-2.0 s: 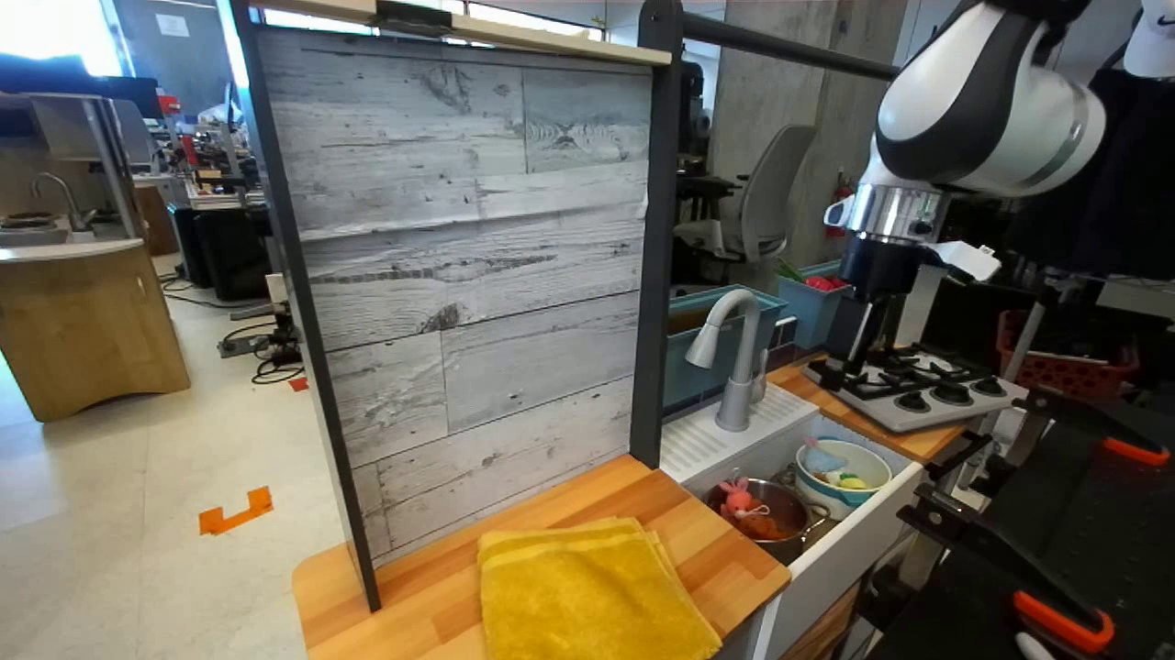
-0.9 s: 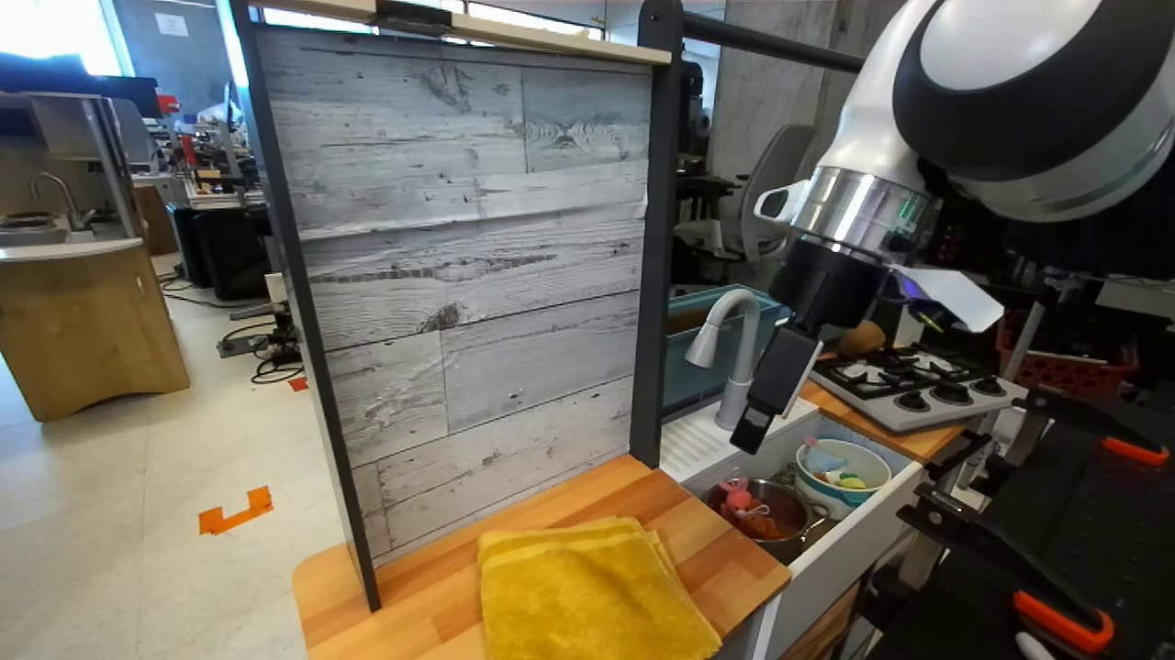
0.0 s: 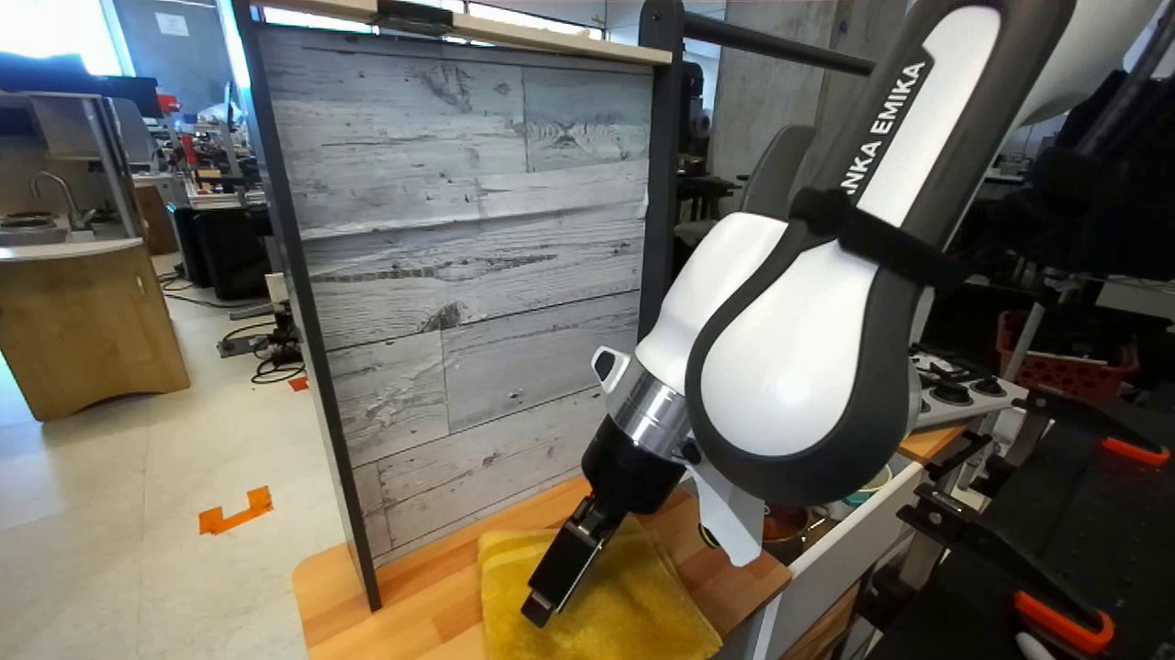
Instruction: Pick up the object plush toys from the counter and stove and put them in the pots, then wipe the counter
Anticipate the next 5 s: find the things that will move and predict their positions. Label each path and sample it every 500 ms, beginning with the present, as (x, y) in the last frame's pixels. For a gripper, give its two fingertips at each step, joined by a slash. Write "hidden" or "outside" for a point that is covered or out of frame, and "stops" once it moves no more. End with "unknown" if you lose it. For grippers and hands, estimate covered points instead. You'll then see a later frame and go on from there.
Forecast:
yellow towel: (587, 598) (626, 612) (661, 612) (614, 624) (566, 635) (580, 581) (595, 555) (553, 602) (522, 637) (592, 624) (589, 626)
gripper: (579, 556)/(536, 611) (643, 582)/(604, 640) (671, 577)/(637, 641) (644, 518)/(605, 561) (591, 598)/(545, 658) (546, 596)/(494, 655) (626, 514)/(585, 549) (558, 590)/(510, 648) (522, 612)/outside (603, 542)/(559, 602) outside

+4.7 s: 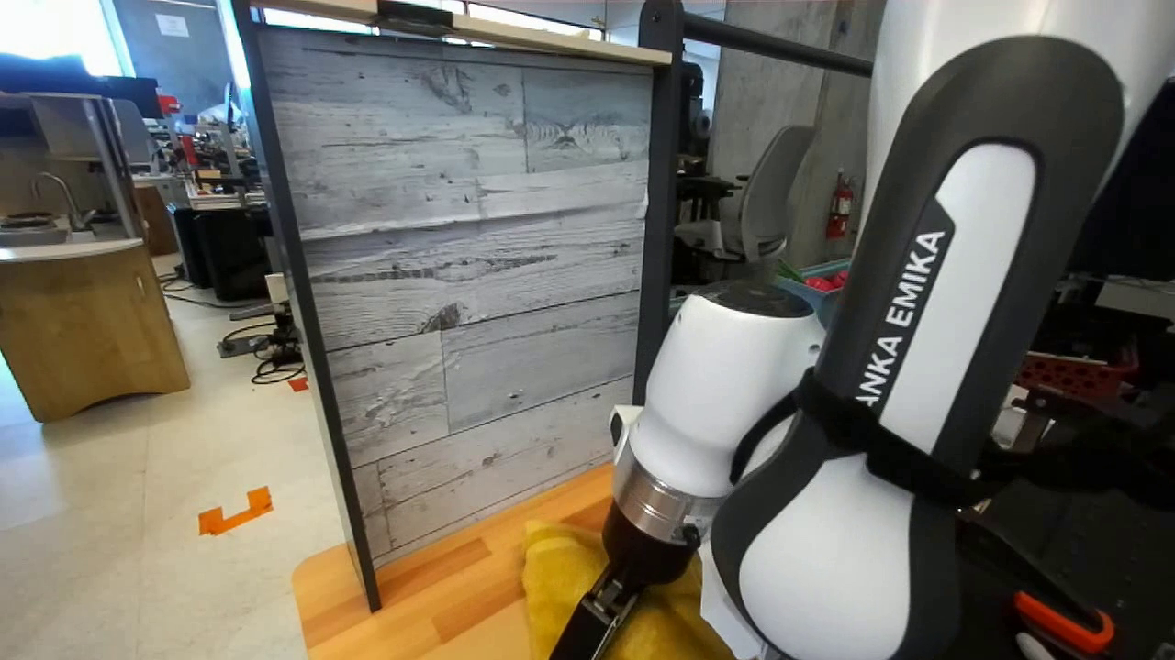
yellow towel: (624, 618) (558, 633) (566, 626) (676, 591) (625, 603) (575, 615) (521, 632) (557, 579) (521, 617) (528, 625) (616, 580)
gripper: (631, 592)/(581, 658) outside (599, 608)/(526, 641) (695, 566)/(637, 604) (630, 607)/(569, 658) (592, 594)/(530, 653) (541, 613)/outside (567, 549)/(516, 607) (539, 579)/(486, 647) (511, 628)/outside (631, 557)/(583, 605)

